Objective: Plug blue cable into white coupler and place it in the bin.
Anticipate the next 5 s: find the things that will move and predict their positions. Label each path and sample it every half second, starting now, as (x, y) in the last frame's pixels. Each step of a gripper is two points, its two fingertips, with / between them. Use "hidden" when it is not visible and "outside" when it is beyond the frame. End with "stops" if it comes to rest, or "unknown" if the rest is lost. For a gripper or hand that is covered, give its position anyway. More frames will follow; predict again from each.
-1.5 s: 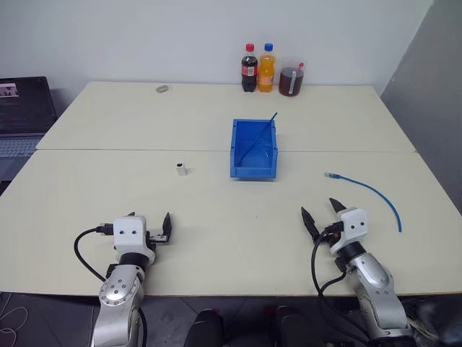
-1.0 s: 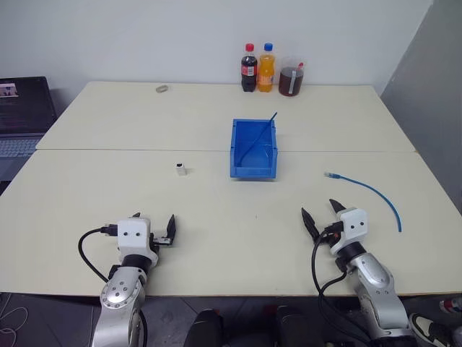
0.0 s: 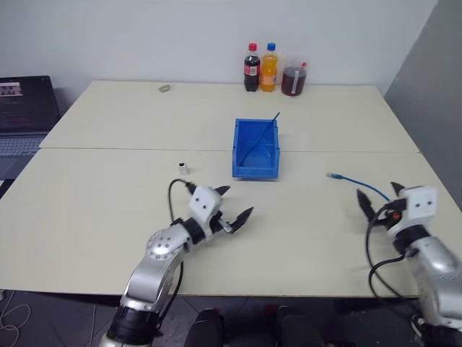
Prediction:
blue ethernet cable: (373, 190) (373, 190) (373, 190) (360, 193) (313, 201) (263, 209) (264, 212) (264, 212) (264, 212) (265, 211) (269, 210)
left gripper: (230, 187)/(253, 207) (251, 188)/(270, 212) (271, 189)/(287, 217) (257, 193)/(273, 221) (217, 209)/(234, 234) (192, 221)/(209, 245) (188, 212)/(205, 234) (196, 212)/(211, 236) (203, 213)/(217, 237) (211, 211)/(223, 234) (219, 210)/(227, 223)
right gripper: (357, 189)/(391, 181) (364, 192)/(385, 185) (371, 195)/(380, 189) (361, 195)/(364, 193) (313, 202)/(314, 199) (266, 213)/(268, 203) (273, 223)/(276, 200) (275, 226)/(279, 203) (277, 229)/(281, 205) stops

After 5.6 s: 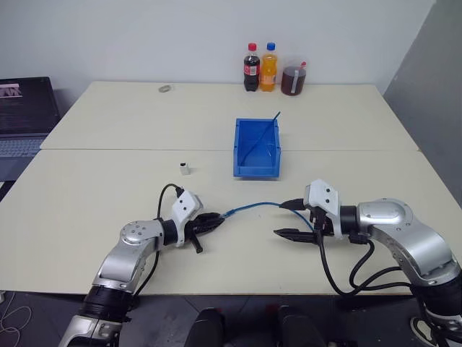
blue ethernet cable: (271, 205) (297, 149) (293, 133) (290, 139) (290, 144) (289, 147) (292, 145) (301, 140) (303, 163) (301, 174) (300, 177)
left gripper: (221, 215)/(225, 218) (235, 185)/(240, 189) (237, 183)/(243, 187) (235, 183)/(240, 187) (235, 184)/(239, 189) (235, 186)/(240, 189) (235, 185)/(239, 189) (214, 203)/(226, 217) (180, 202)/(202, 215) (165, 180)/(192, 188) (168, 172)/(198, 173)
right gripper: (274, 231)/(278, 206) (256, 218)/(266, 200) (242, 182)/(254, 175) (238, 183)/(248, 177) (232, 180)/(235, 177) (234, 178)/(237, 175) (237, 177)/(239, 174) (240, 178)/(243, 174) (239, 194)/(242, 188) (240, 200)/(243, 194) (241, 201)/(243, 195)

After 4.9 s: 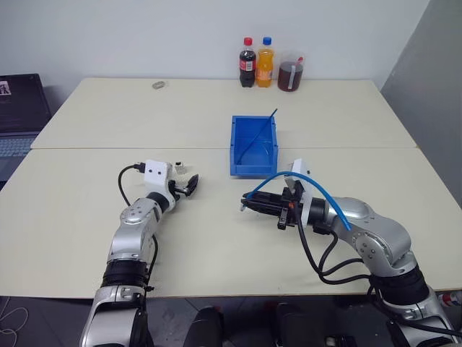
blue ethernet cable: (300, 176) (300, 178) (301, 179) (302, 182) (306, 187) (302, 209) (274, 223) (256, 232) (252, 239) (250, 245) (247, 253)
white coupler: (181, 169) (181, 169) (182, 172) (184, 176) (190, 189) (213, 225) (218, 233) (218, 234) stops
left gripper: (168, 172)/(199, 174) (167, 170)/(198, 170) (172, 172)/(197, 172) (179, 175)/(197, 177) (191, 187)/(202, 192) (220, 224)/(223, 234) (226, 232)/(228, 242) (225, 233)/(228, 243) stops
right gripper: (240, 201)/(243, 194) (241, 201)/(243, 195) (242, 202)/(244, 196) (243, 204)/(245, 198) (248, 207)/(250, 201) (248, 218)/(250, 211) (225, 225)/(226, 218) (215, 227)/(216, 221) (213, 229)/(214, 223) (212, 231)/(213, 225) (212, 233)/(212, 227)

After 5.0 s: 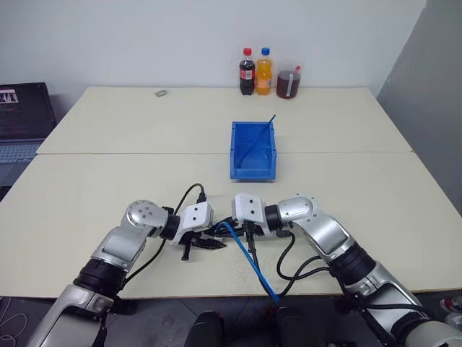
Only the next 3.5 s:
blue ethernet cable: (247, 253) (242, 262) (243, 257) (260, 211) (277, 165) (269, 135) (252, 134) (242, 133)
white coupler: (217, 237) (215, 241) (216, 243) (223, 213) (230, 182) (240, 158) (249, 155) (254, 153)
left gripper: (224, 235)/(227, 246) (222, 238)/(224, 249) (222, 240)/(225, 251) (213, 215)/(221, 233) (204, 191)/(216, 215) (192, 168)/(209, 191) (174, 156)/(194, 178) (163, 150)/(186, 170)
right gripper: (212, 233)/(212, 227) (211, 237)/(211, 231) (212, 239)/(212, 233) (222, 207)/(223, 201) (233, 175)/(234, 169) (254, 156)/(259, 145) (278, 167)/(286, 146) (293, 173)/(303, 147)

